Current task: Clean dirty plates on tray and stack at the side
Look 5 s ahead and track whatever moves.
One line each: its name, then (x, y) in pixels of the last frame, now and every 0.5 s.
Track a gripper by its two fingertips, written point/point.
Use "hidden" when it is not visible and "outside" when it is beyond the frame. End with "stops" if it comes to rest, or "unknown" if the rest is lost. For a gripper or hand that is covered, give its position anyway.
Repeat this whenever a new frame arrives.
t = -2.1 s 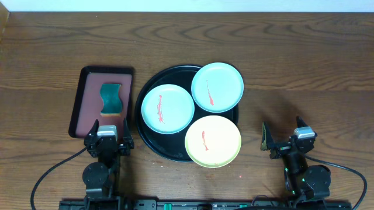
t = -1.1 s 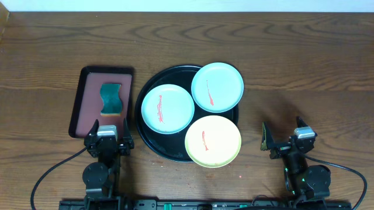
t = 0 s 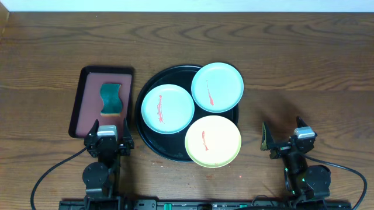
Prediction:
robot's left gripper: (99, 120)/(124, 119) (99, 120)/(124, 119) (99, 120)/(124, 119) (99, 120)/(124, 119) (99, 120)/(124, 119) (90, 113)/(118, 111) (90, 95)/(118, 94) (114, 88)/(138, 89) (92, 93)/(117, 87) (94, 98)/(117, 91) (92, 100)/(114, 93)
robot's right gripper: (264, 122)/(295, 117) (264, 122)/(295, 117) (264, 122)/(295, 117) (266, 122)/(297, 118) (268, 121)/(300, 118) (273, 116)/(307, 114) (269, 97)/(304, 92) (238, 79)/(261, 76) (201, 83)/(214, 83) (191, 101)/(200, 102) (189, 106)/(195, 106)

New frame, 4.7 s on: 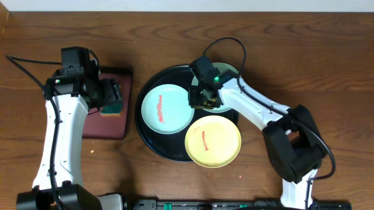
green and yellow sponge: (111, 99) (111, 99) (111, 99) (111, 99) (111, 99) (111, 99) (111, 99) (111, 100) (111, 100) (109, 97) (128, 99)
robot's left gripper: (94, 100)/(116, 93) (90, 100)/(113, 93) (90, 100)/(113, 93) (90, 100)/(113, 93) (90, 99)/(112, 93) (89, 97)/(110, 92) (100, 97)/(118, 96) (108, 99)/(117, 99) (110, 98)/(111, 98) (108, 93)/(110, 93) (125, 93)/(127, 92)
robot's right gripper: (191, 103)/(198, 103) (189, 106)/(195, 106) (187, 99)/(196, 99) (185, 108)/(192, 107) (188, 110)/(195, 109) (189, 109)/(189, 109) stops

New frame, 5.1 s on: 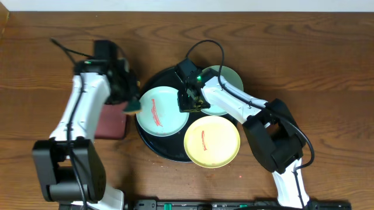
green and yellow sponge: (132, 99) (151, 111) (160, 112) (160, 114) (164, 113) (153, 107) (131, 93) (100, 95) stops
light blue plate with thick smear: (162, 111) (162, 111) (164, 111) (163, 112) (162, 111) (162, 110) (162, 110) (165, 108) (174, 92) (171, 77) (176, 76)
robot's left gripper: (134, 98)/(135, 97) (150, 107)/(151, 107) (163, 110)/(165, 110) (153, 114)/(154, 114) (168, 111)/(170, 111) (146, 106)/(148, 105) (128, 89)/(129, 88) (96, 92)/(97, 91) stops
robot's right gripper: (188, 108)/(188, 108) (187, 108)/(187, 108) (188, 108)/(188, 108) (188, 108)/(188, 108) (188, 108)/(188, 108) (187, 107)/(187, 107) (187, 107)/(187, 107) (188, 97)/(188, 97) (195, 76)/(195, 76) (188, 71)/(188, 71) (189, 73)/(189, 73)

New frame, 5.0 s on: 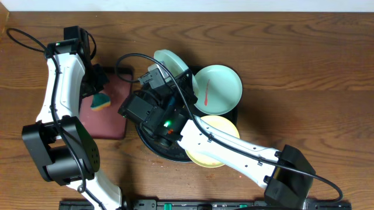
green and yellow sponge: (99, 96) (100, 95) (100, 95) (101, 95) (101, 95) (101, 94) (101, 93) (101, 92) (101, 92) (109, 89) (143, 88)
light blue plate with thick smear: (176, 76) (209, 74) (241, 72) (277, 88) (274, 106) (272, 110) stops
light blue plate with thin smear: (216, 90) (216, 90) (216, 90) (216, 90) (216, 90) (216, 90) (216, 90) (215, 89) (209, 87) (175, 98) (174, 104)
robot's left gripper: (94, 92)/(96, 91) (95, 92)/(97, 91) (95, 91)/(97, 91) (96, 91)/(98, 90) (97, 90)/(98, 90) (96, 90)/(98, 89) (96, 89)/(98, 88) (96, 88)/(98, 87) (96, 87)/(98, 87) (107, 84)/(108, 84) (142, 82)/(144, 82)
robot's right gripper: (189, 73)/(189, 73) (196, 77)/(196, 77) (268, 71)/(268, 71) (314, 96)/(314, 96) (302, 113)/(304, 115) (274, 92)/(283, 96) (235, 101)/(247, 101) (234, 87)/(242, 87) (234, 81)/(234, 81) (198, 89)/(198, 89) (198, 97)/(198, 97)

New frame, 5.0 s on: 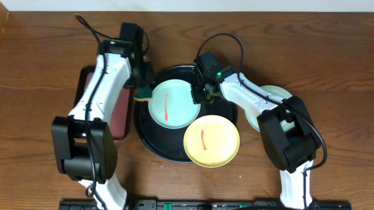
green and yellow sponge: (143, 88) (158, 100) (162, 104) (165, 107) (167, 108) (164, 103) (169, 105) (169, 105) (159, 98) (162, 101) (164, 105)
robot's left gripper: (142, 82)/(144, 82) (159, 96)/(160, 96) (166, 102)/(167, 102) (163, 102)/(165, 101) (175, 106)/(176, 106) (162, 96)/(163, 96) (170, 106)/(172, 106) (172, 97)/(173, 97) (155, 90)/(156, 90) (162, 94)/(164, 94) (166, 101)/(168, 101)

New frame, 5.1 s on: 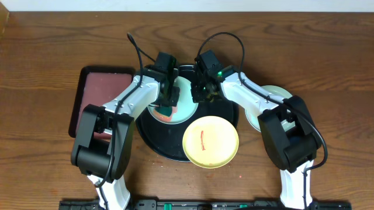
green and yellow sponge: (165, 106) (174, 96) (162, 102) (178, 99) (151, 92) (121, 86) (109, 83) stops
light blue plate with thin smear: (172, 100) (172, 100) (172, 100) (174, 102) (176, 100) (180, 94) (193, 83) (198, 70) (206, 68) (209, 92) (208, 97)
robot's left gripper: (169, 100)/(170, 101) (173, 88)/(174, 88) (160, 98)/(161, 98) (180, 94)/(181, 95) (142, 80)/(144, 80) (105, 77)/(106, 76) stops
robot's right gripper: (197, 96)/(197, 96) (197, 96)/(197, 96) (197, 96)/(197, 96) (197, 96)/(197, 96) (197, 96)/(197, 96) (202, 85)/(202, 85) (214, 72)/(214, 72) (206, 59)/(206, 59) (209, 59)/(209, 59) (213, 73)/(213, 73) (222, 81)/(228, 80)

